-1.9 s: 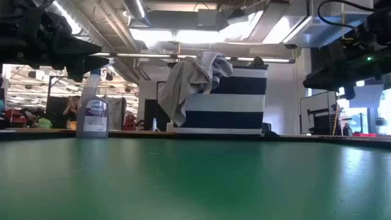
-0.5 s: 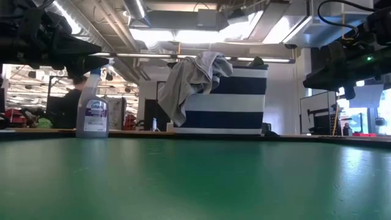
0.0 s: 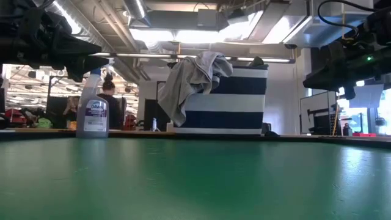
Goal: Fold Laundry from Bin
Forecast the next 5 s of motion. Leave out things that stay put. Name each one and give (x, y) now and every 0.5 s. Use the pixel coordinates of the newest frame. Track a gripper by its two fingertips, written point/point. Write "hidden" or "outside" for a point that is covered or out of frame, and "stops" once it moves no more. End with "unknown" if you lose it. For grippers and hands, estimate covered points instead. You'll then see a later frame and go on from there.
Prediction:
gray shirt: (192, 79) (192, 79) (192, 79) (192, 79) (192, 79) (192, 79) (192, 80) (193, 80) (191, 79) (178, 78) (166, 77)
robot's left gripper: (107, 60)/(100, 49) (107, 60)/(100, 49) (105, 26)/(99, 14) (98, 17)/outside (127, 13)/outside (172, 13)/(180, 4) (202, 44)/(210, 37) (206, 58)/(214, 53) (214, 31)/(214, 31) outside outside
robot's right gripper: (303, 85)/(304, 86) (302, 79)/(303, 81) (302, 75)/(303, 78) (302, 74)/(303, 77) (300, 51)/(300, 54) (300, 44)/(301, 47) (290, 57)/(291, 58) (276, 64)/(282, 69) (277, 59)/(281, 63) (277, 13)/(277, 21) outside/(256, 9)

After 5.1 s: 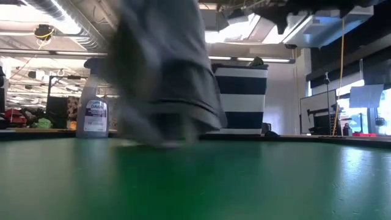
gray shirt: (164, 76) (168, 85) (170, 94) (167, 108) (163, 121) (160, 132) stops
robot's left gripper: outside outside (171, 6)/(173, 1) (124, 77)/(128, 73) (103, 135)/(113, 130) (123, 134)/(131, 128) (148, 100)/(148, 100) (143, 61)/(143, 61) (126, 104)/(131, 99) (126, 122)/(131, 118) (129, 124)/(131, 124)
robot's right gripper: outside/(248, 12) (232, 19)/(229, 39) (235, 35)/(235, 51) (236, 49)/(237, 62) (235, 52)/(237, 64) (234, 53)/(237, 64) (224, 32)/(226, 45) (205, 39)/(208, 52) (198, 50)/(201, 63) (199, 52)/(201, 65) (199, 54)/(202, 66)

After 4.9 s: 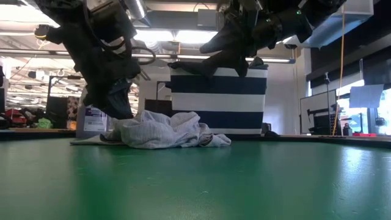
gray shirt: (161, 131) (158, 129) (133, 127) (134, 127) (134, 127) (142, 119) (144, 109) (148, 101) (161, 103) (173, 105) (197, 98)
robot's left gripper: (129, 125)/(132, 123) (135, 90)/(135, 90) (118, 60)/(118, 60) (122, 59)/(122, 59) (123, 59)/(123, 59) (136, 38)/(136, 38) outside outside (183, 1)/(183, 1) (184, 1)/(184, 1) outside
robot's right gripper: (199, 53)/(201, 65) (198, 52)/(201, 64) (184, 52)/(187, 63) (176, 106)/(181, 110) (184, 128)/(186, 128) (230, 86)/(230, 86) (257, 26)/(257, 27) (193, 0)/(194, 19) (177, 30)/(185, 47) (175, 45)/(185, 56) (197, 24)/(198, 26)

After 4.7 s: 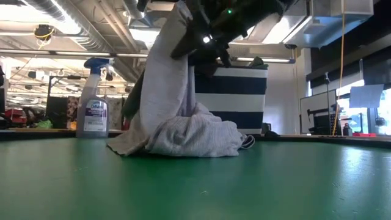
gray shirt: (178, 106) (209, 93) (242, 89) (247, 92) (247, 95) (228, 97) (213, 112) (220, 134) stops
robot's left gripper: outside outside outside outside outside outside (195, 16)/(196, 6) (218, 40)/(217, 28) (237, 40)/(239, 29) (236, 33)/(236, 33) (192, 15)/(192, 15)
robot's right gripper: (173, 58)/(180, 65) outside outside outside outside outside outside outside outside outside outside

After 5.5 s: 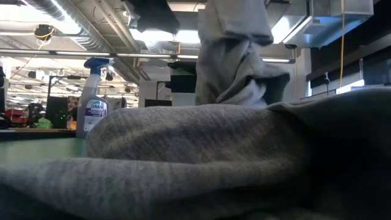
gray shirt: (218, 136) (214, 143) (211, 150) (212, 154) (212, 155) (208, 152) (202, 153) (206, 157) (206, 157) (206, 155) (198, 142)
robot's left gripper: (175, 30)/(178, 24) (133, 9)/(134, 1) (143, 49)/(145, 39) (167, 84)/(171, 71) (184, 118)/(190, 111) (163, 51)/(163, 50) (99, 68)/(100, 68) (130, 48)/(130, 37) (149, 111)/(152, 107) (158, 105)/(158, 105) outside
robot's right gripper: outside (180, 4)/(180, 4) (190, 16)/(193, 36) (229, 64)/(235, 74) (207, 67)/(215, 80) (237, 50)/(242, 59) (210, 83)/(218, 91) (221, 40)/(225, 58) (240, 62)/(241, 73) (242, 68)/(241, 77) (209, 42)/(212, 54)

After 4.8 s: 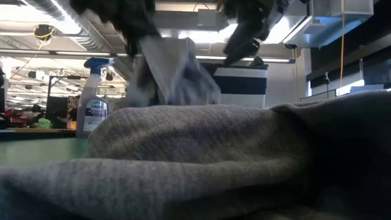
gray shirt: (204, 149) (189, 133) (187, 131) (164, 123) (143, 110) (134, 98) (161, 88) (226, 63) (216, 60) (196, 52) (169, 88)
robot's left gripper: (160, 29)/(160, 28) outside outside outside outside outside outside outside outside outside (117, 37)/(116, 37)
robot's right gripper: (222, 53)/(223, 64) (190, 42)/(193, 56) (159, 55)/(163, 64) outside outside (174, 4)/(178, 17) outside outside outside outside (240, 54)/(239, 54)

